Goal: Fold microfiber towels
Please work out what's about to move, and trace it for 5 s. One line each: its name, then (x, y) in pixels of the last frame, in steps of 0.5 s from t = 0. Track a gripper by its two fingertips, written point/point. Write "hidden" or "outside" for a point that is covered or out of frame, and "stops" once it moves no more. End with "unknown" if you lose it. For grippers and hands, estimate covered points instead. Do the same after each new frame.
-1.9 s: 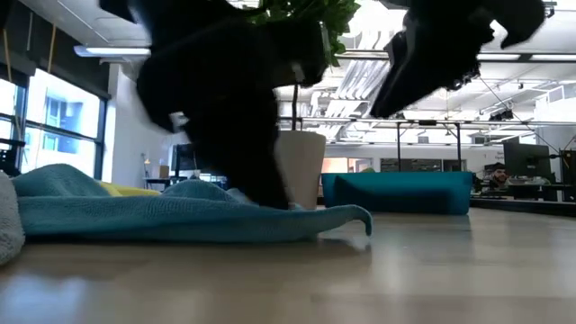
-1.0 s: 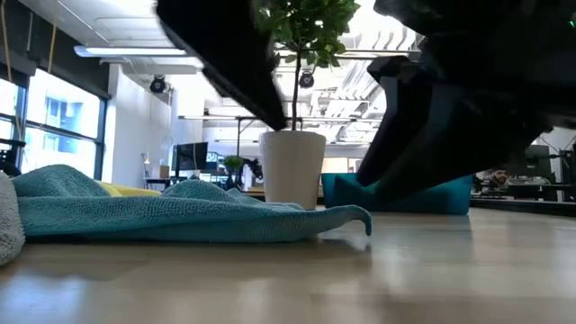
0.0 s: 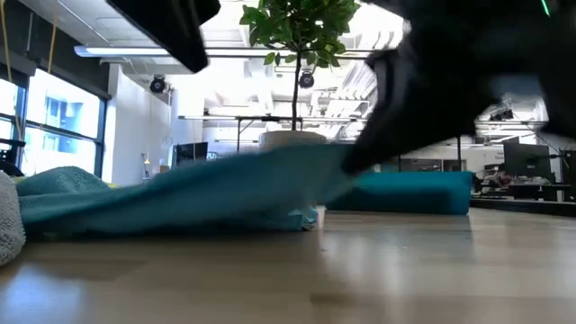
blue microfiber towel: (180, 196) (199, 167) (219, 153) (240, 151) (257, 148) (260, 148) (256, 141) (249, 132) (263, 123) (283, 112) (298, 96)
robot's left gripper: (204, 55)/(186, 34) (280, 50)/(280, 43) (252, 78)/(251, 77) (206, 128)/(205, 132) (182, 136)/(181, 136) (197, 156)/(196, 155) (158, 166)/(157, 166) (137, 80)/(136, 80) outside outside outside
robot's right gripper: (345, 169)/(345, 169) (330, 63)/(330, 63) (345, 9)/(345, 9) outside outside outside outside (370, 24)/(370, 24) outside outside outside

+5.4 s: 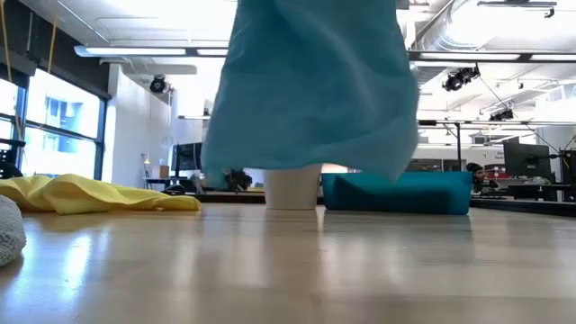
blue microfiber towel: (312, 81) (294, 102) (324, 100) (305, 107) (309, 104) (319, 125) (326, 119) (320, 134) (307, 166) (295, 197) (298, 210)
robot's left gripper: outside outside outside outside outside (223, 12)/(223, 12) outside (137, 46)/(137, 46) (183, 126)/(183, 126) (203, 149)/(203, 149) (212, 153)/(212, 158)
robot's right gripper: outside outside outside outside (391, 17)/(391, 17) (450, 62)/(450, 62) (558, 60)/(558, 60) (530, 111)/(530, 111) (409, 158)/(409, 158) (383, 166)/(383, 166) (386, 178)/(385, 173)

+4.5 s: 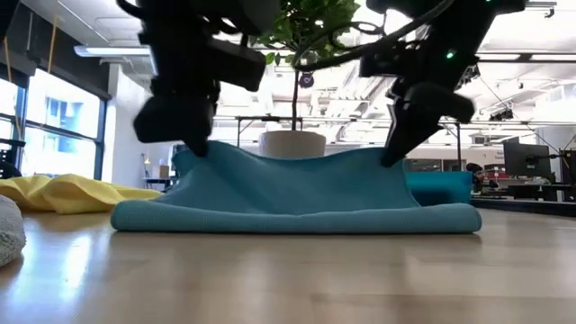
blue microfiber towel: (295, 196) (297, 209) (299, 217) (300, 217) (302, 220) (306, 228) (316, 229) (323, 229) (351, 226) (364, 224) (364, 224)
robot's left gripper: (201, 148)/(201, 148) (212, 153)/(212, 157) (199, 163)/(193, 172) (204, 209)/(195, 218) (197, 226)/(189, 235) (225, 234)/(214, 238) (247, 193)/(238, 195) (197, 196)/(186, 198) (181, 197)/(168, 199) (161, 197)/(146, 199) (90, 199)/(63, 203)
robot's right gripper: (383, 165)/(383, 165) (386, 177)/(385, 174) (402, 180)/(400, 177) (408, 186)/(407, 186) (428, 210)/(428, 214) (449, 216)/(445, 216) (450, 180)/(447, 187) (436, 233)/(439, 235) (463, 216)/(461, 211) (428, 174)/(410, 177) (389, 229)/(355, 214)

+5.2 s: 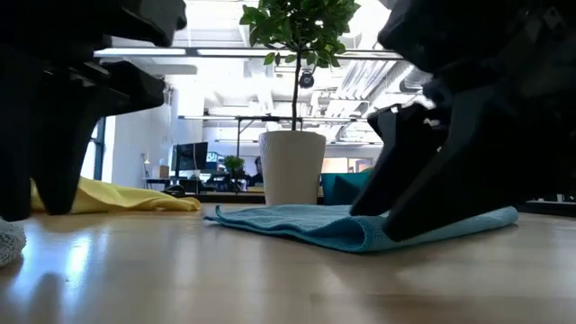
blue microfiber towel: (364, 224) (364, 224) (362, 205) (358, 180) (386, 183) (413, 187) (408, 168) (416, 164) (420, 162) (422, 162) (428, 161)
robot's left gripper: (64, 199)/(31, 203) (22, 200)/outside (158, 160)/(140, 167) (233, 127)/(224, 131) (236, 140)/(232, 146) (250, 116)/(246, 120) (323, 94)/(328, 89) (352, 111)/(361, 104) (368, 40)/(381, 34) (376, 68)/(388, 65) (385, 100)/(393, 96)
robot's right gripper: (381, 230)/(353, 217) (377, 246)/(368, 239) (366, 203)/(366, 203) (348, 127)/(348, 127) (420, 122)/(420, 122) (426, 114)/(426, 114) (401, 86)/(401, 86) (420, 57)/(420, 57) (429, 64)/(429, 64) (432, 62)/(432, 62) (435, 60)/(435, 60)

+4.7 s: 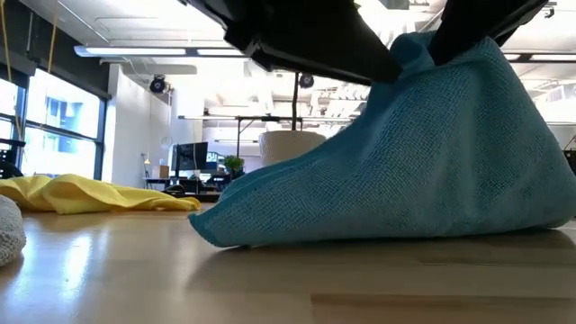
blue microfiber towel: (423, 162) (431, 160) (419, 151) (425, 148) (422, 165) (416, 185) (409, 205) (409, 211) (396, 213) (388, 215) (380, 215)
robot's left gripper: (385, 74)/(395, 70) (384, 103)/(390, 101) (416, 77)/(427, 60) (352, 151)/(352, 147) (352, 164)/(352, 163) (355, 155)/(355, 155) (358, 162)/(358, 162) (346, 178)/(346, 178) (340, 177)/(340, 177) (340, 167)/(340, 167) (317, 175)/(316, 174)
robot's right gripper: (432, 62)/(432, 62) (445, 56)/(445, 56) (436, 36)/(436, 36) (455, 25)/(455, 25) (518, 22)/(510, 29) (442, 31)/(409, 73) (341, 59)/(344, 94) outside/(479, 167) (501, 284)/(425, 233) outside/(448, 288) (514, 318)/(512, 316)

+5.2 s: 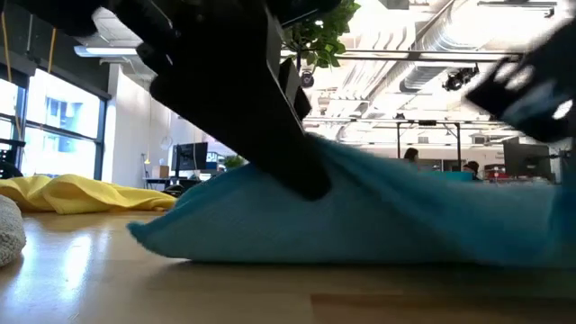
blue microfiber towel: (378, 214) (446, 184) (470, 182) (475, 188) (469, 194) (459, 198) (447, 203) (442, 205) (441, 205) (434, 206) (434, 206)
robot's left gripper: (324, 180)/(323, 179) (388, 95)/(388, 96) (404, 113)/(404, 114) (406, 137)/(406, 138) (403, 146)/(403, 147) (397, 153)/(397, 154) (393, 179)/(393, 180) (390, 181)/(390, 182) (388, 187)/(388, 187) (381, 184)/(381, 185) (383, 184)/(383, 185)
robot's right gripper: outside (567, 153)/(567, 153) (541, 158)/(541, 158) (524, 173)/(524, 172) (506, 186)/(506, 186) (481, 186)/(483, 186) (462, 173)/(468, 172) (451, 183)/(457, 184) (447, 177)/(455, 173) (414, 158)/(421, 160) (408, 181)/(416, 186)

